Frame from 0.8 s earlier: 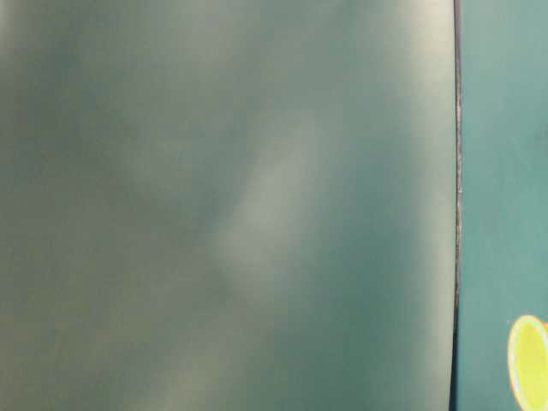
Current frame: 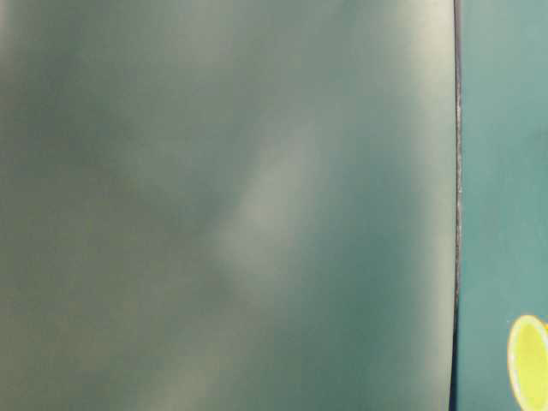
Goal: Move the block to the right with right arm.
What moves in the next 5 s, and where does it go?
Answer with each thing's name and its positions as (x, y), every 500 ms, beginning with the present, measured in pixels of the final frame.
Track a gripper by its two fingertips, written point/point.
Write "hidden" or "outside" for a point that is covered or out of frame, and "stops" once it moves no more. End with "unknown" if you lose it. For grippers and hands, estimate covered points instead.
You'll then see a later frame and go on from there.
black robot gripper: outside outside outside (545, 58)/(546, 41) outside (531, 10)/(533, 2) outside outside outside outside outside

